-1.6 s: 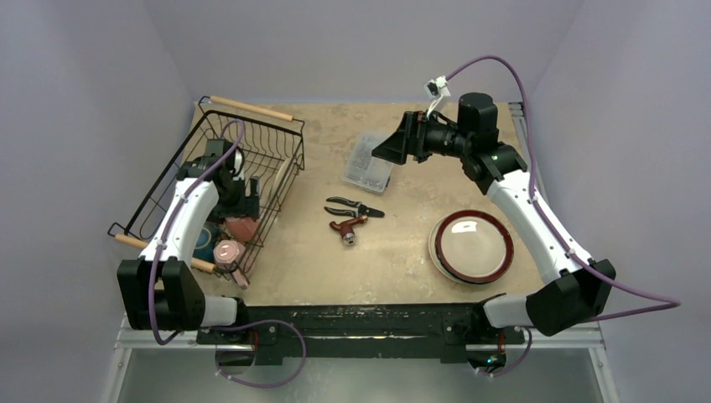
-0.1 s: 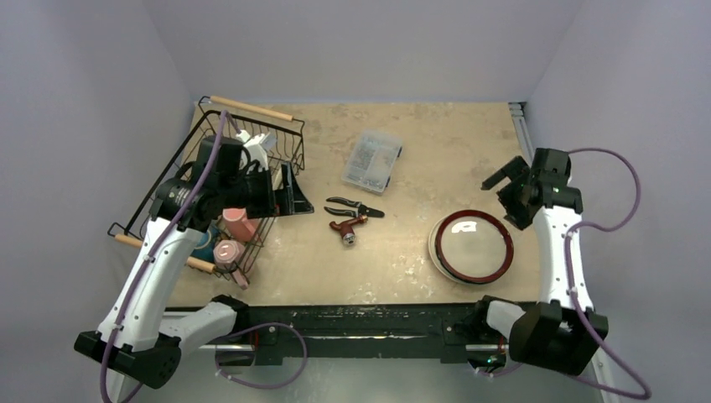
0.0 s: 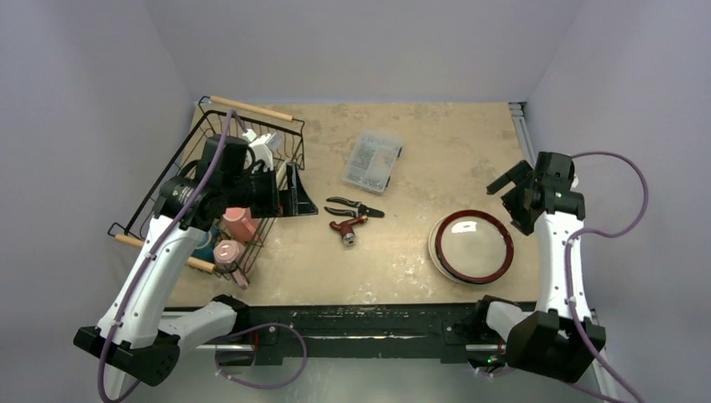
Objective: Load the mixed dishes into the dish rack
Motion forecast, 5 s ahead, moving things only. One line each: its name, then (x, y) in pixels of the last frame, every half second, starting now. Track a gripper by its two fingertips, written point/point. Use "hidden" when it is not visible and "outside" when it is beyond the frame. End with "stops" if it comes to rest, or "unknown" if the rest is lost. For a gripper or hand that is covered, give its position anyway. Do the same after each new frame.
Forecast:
red-rimmed cream plate: (474, 246) (471, 245) (468, 243) (462, 241) (451, 240) stops
left gripper: (318, 212)/(292, 165) (322, 216)/(301, 169) (327, 221)/(310, 174) (329, 224)/(314, 176) (329, 224)/(314, 176) (329, 225)/(316, 177) (340, 226)/(328, 179) (385, 214)/(367, 172) (409, 220)/(395, 185) (422, 227)/(404, 193) (424, 229)/(405, 194)
right gripper: (487, 189)/(512, 224) (483, 205)/(508, 236) (480, 221)/(503, 248) (474, 227)/(498, 253) (464, 222)/(490, 248) (461, 217)/(487, 242) (466, 214)/(493, 237) (472, 216)/(496, 235) (470, 219)/(489, 232) (465, 221)/(486, 232) (461, 223)/(482, 232)

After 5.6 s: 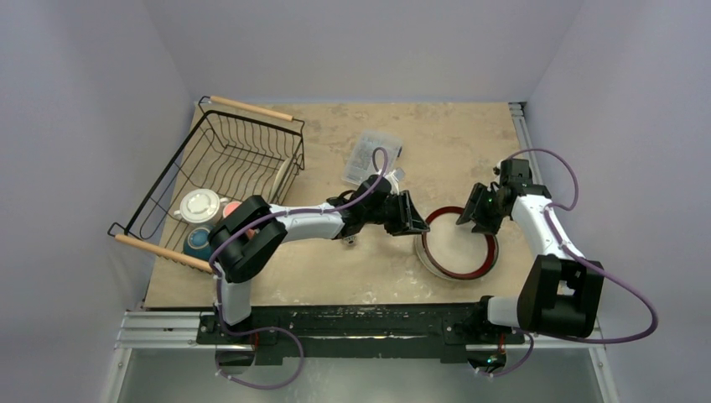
red-rimmed cream plate: (460, 243) (462, 244) (461, 244) (452, 245) (443, 245) (443, 245) (443, 245) (447, 243) (451, 243) stops
left gripper: (430, 229)/(408, 193) (428, 230)/(408, 193) (424, 226)/(409, 185) (424, 226)/(409, 190) (427, 230)/(411, 223) (424, 230)/(409, 229) (421, 230)/(408, 235) (423, 226)/(410, 234) (426, 228)/(413, 236) (430, 222)/(418, 230) (429, 230)/(418, 237)
right gripper: (457, 224)/(472, 232) (460, 218)/(489, 235) (478, 217)/(506, 241) (464, 226)/(490, 245) (455, 226)/(483, 246) (454, 226)/(482, 245) (452, 226)/(481, 244) (454, 225)/(484, 243) (458, 221)/(486, 237) stops

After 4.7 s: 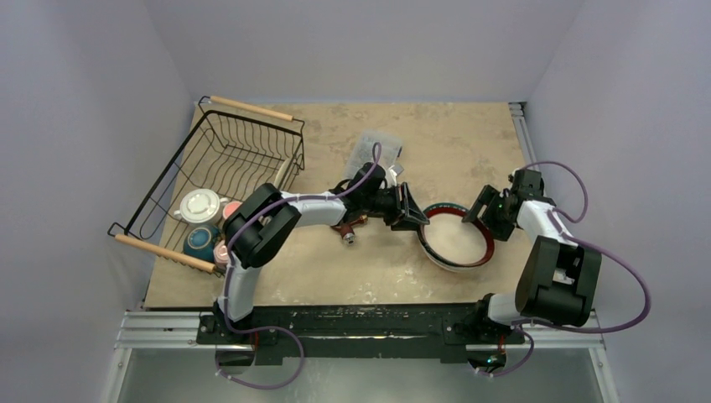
red-rimmed cream plate: (457, 237) (454, 243) (445, 243) (438, 240) (437, 239) (433, 236) (430, 234) (427, 231) (425, 218) (416, 207) (401, 197)
left gripper: (430, 222)/(419, 229) (428, 238)/(417, 244) (414, 237)/(409, 241) (406, 233)/(401, 236) (404, 233)/(401, 236) (411, 226)/(398, 232) (405, 227)/(396, 230) (399, 226)/(394, 228) (396, 215)/(389, 220) (387, 205)/(377, 209) (373, 195)/(360, 197)
right gripper: (462, 220)/(491, 236) (458, 217)/(487, 232) (457, 219)/(484, 235) (456, 224)/(479, 236) (454, 230)/(473, 240) (459, 233)/(470, 238) (456, 232)/(467, 237) (453, 230)/(465, 235) (450, 216)/(471, 228) (438, 203)/(463, 216) (418, 191)/(441, 199)

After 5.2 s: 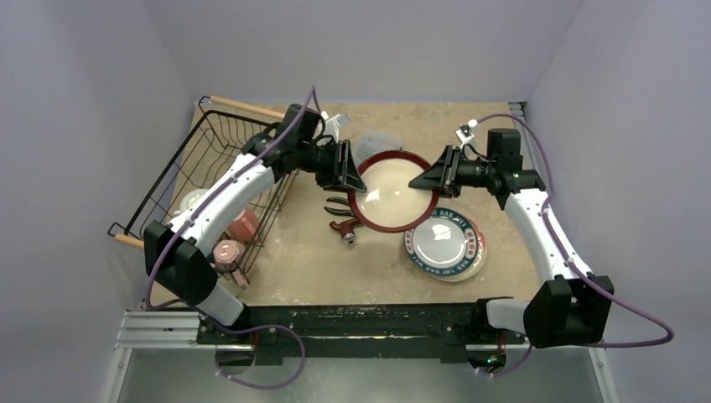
red-rimmed cream plate: (393, 191) (389, 184) (386, 176) (384, 172) (382, 168) hidden hidden hidden (239, 155) (254, 160) (264, 163)
left gripper: (367, 190)/(352, 191) (378, 184)/(369, 208) (389, 179)/(390, 227) (387, 179)/(388, 215) (381, 181)/(381, 197) (348, 180)/(350, 190) (306, 178)/(312, 188) (270, 172)/(271, 179) (237, 165)/(230, 168) (255, 163)/(247, 167) (268, 162)/(258, 165)
right gripper: (409, 185)/(431, 191) (404, 179)/(425, 188) (400, 174)/(421, 185) (399, 171)/(419, 183) (398, 169)/(417, 182) (395, 149)/(410, 168) (391, 124)/(402, 151) (396, 124)/(407, 154) (403, 129)/(417, 161) (403, 132)/(417, 165) (402, 135)/(416, 167)

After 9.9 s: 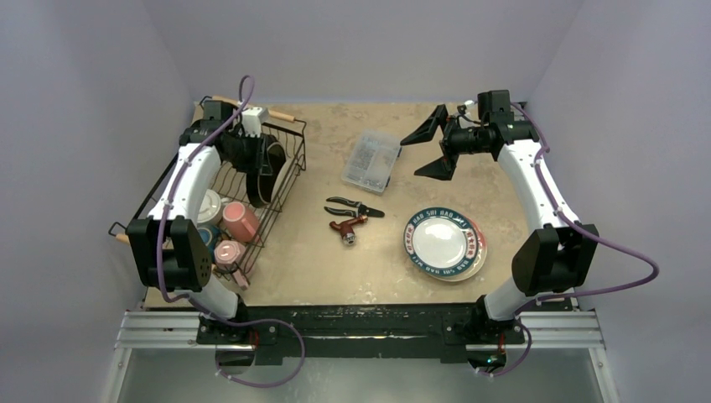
right gripper: (400, 144)/(414, 174) (400, 145)/(414, 175) (400, 146)/(414, 176) (400, 147)/(414, 177) (400, 148)/(414, 178) (399, 150)/(414, 179) (399, 152)/(413, 181) (398, 153)/(413, 182) (398, 155)/(412, 184) (399, 158)/(414, 187) (400, 163)/(416, 192)

